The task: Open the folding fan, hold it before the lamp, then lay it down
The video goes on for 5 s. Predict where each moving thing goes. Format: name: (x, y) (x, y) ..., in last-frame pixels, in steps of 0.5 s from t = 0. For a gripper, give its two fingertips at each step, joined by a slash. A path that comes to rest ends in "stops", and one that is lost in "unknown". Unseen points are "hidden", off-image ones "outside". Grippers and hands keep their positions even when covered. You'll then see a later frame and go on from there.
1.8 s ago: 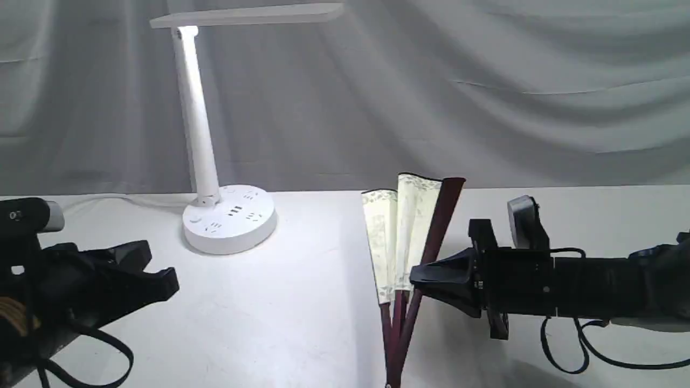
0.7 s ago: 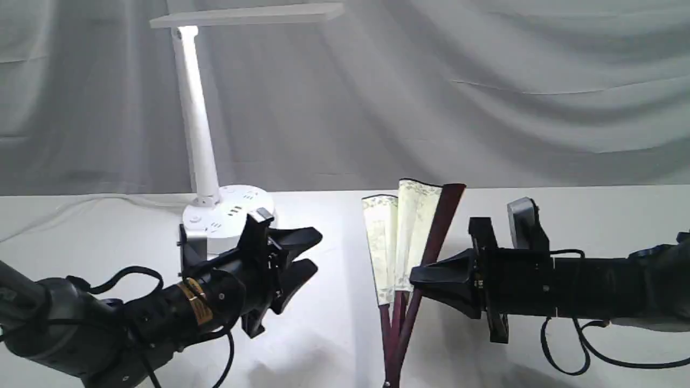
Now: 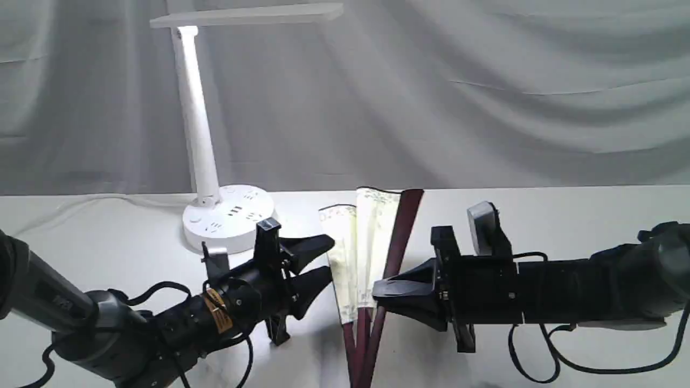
cream paper folding fan: (368, 269) (355, 273) (352, 275) (357, 285) (358, 286) (358, 284) (358, 283) (360, 284) (364, 288) (362, 282) (362, 273)
robot's left gripper: (335, 270)/(333, 238) (334, 273)/(334, 244) (338, 261)/(337, 253) (341, 262)/(341, 261) (344, 265)/(343, 264) (341, 259)/(341, 258) (343, 254)/(342, 252) (346, 257)/(346, 256) (351, 265)/(351, 264) (349, 261)/(349, 260) (345, 254)/(345, 253)
robot's right gripper: (374, 292)/(376, 297) (362, 299)/(364, 303) (358, 307)/(359, 311) (352, 294)/(361, 317) (355, 277)/(365, 305) (355, 256)/(367, 283) (353, 267)/(362, 295) (358, 267)/(368, 295) (378, 256)/(388, 283) (375, 238)/(383, 264) (379, 243)/(381, 249)

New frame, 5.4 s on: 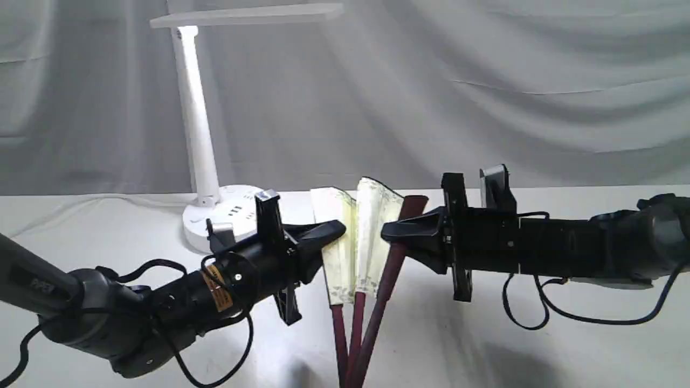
cream paper folding fan: (362, 262) (364, 259) (368, 253) (378, 242) (388, 222) (373, 206) (365, 200) (362, 194) (368, 191) (379, 185) (385, 175)
robot's left gripper: (343, 230)/(343, 228) (344, 223)/(343, 222) (335, 215)/(335, 214) (323, 200)/(323, 199) (310, 171)/(310, 169) (260, 179)/(260, 178) (250, 173)/(249, 171) (239, 171)/(239, 170) (232, 189)/(231, 187) (232, 208)/(231, 207) (223, 212)/(222, 210)
robot's right gripper: (380, 237)/(381, 243) (379, 235)/(380, 241) (401, 227)/(402, 233) (435, 216)/(436, 222) (476, 205)/(476, 211) (490, 183)/(489, 189) (490, 182)/(490, 189) (491, 182)/(491, 189) (519, 178)/(518, 185) (541, 164)/(541, 171) (565, 177)/(565, 184)

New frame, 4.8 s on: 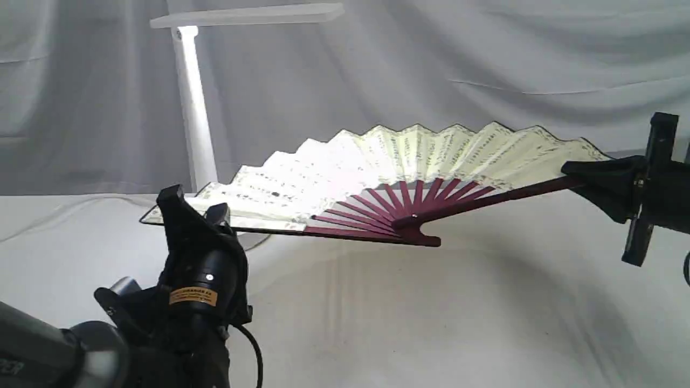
cream paper folding fan: (383, 181) (388, 165) (386, 144) (373, 134) (356, 113) (343, 94) (332, 80) (327, 75) (327, 75) (328, 76) (327, 105)
robot's left gripper: (223, 211)/(222, 209) (215, 204)/(214, 202) (205, 184)/(204, 182) (192, 165)/(190, 163) (163, 156)/(162, 154) (151, 150)/(149, 148) (143, 127)/(142, 125) (134, 117)/(132, 114) (135, 118)/(133, 115) (135, 120)/(134, 118) (138, 125)/(136, 122)
robot's right gripper: (563, 171)/(562, 178) (573, 156)/(572, 163) (578, 137)/(576, 145) (573, 128)/(571, 135) (555, 100)/(554, 108) (545, 73)/(544, 80) stops

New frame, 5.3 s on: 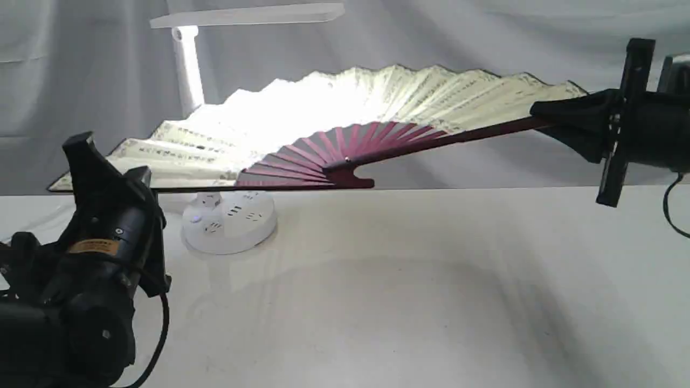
cream paper folding fan: (326, 129) (362, 185) (410, 232) (453, 267) (479, 270) (481, 272) (479, 271) (476, 276) (472, 281) stops
robot's left gripper: (138, 170)/(137, 168) (195, 248)/(194, 246) (267, 275)/(267, 273) (277, 299)/(277, 292) (278, 325)/(273, 274) (281, 318)/(285, 265) (289, 331)/(309, 285) (281, 347)/(318, 311) (274, 344)/(275, 344) (175, 284)/(176, 284) (56, 313)/(56, 313)
robot's right gripper: (536, 106)/(535, 112) (571, 191)/(571, 197) (630, 238)/(630, 245) (636, 262)/(637, 269) (646, 264)/(650, 280) (639, 251)/(655, 299) (658, 246)/(689, 292) (671, 246)/outside (597, 285)/(643, 291) (575, 288)/(600, 287) (587, 287)/(601, 286)

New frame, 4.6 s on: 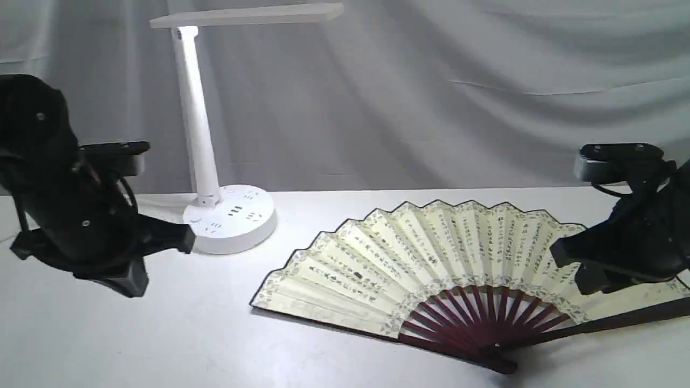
robot's left gripper: (157, 284)/(157, 284) (52, 316)/(52, 316) (72, 311)/(72, 311) (67, 321)/(67, 321) (70, 316)/(70, 316) (70, 316)/(70, 316) (56, 307)/(56, 307) (7, 285)/(7, 285) outside outside outside
robot's right gripper: (579, 287)/(600, 286) (592, 285)/(600, 284) (605, 283)/(605, 283) (613, 270)/(613, 270) (638, 270)/(638, 270) (656, 271)/(656, 271) (656, 271)/(656, 271) (656, 276)/(656, 276) (664, 257)/(664, 257) (685, 220)/(685, 220) outside

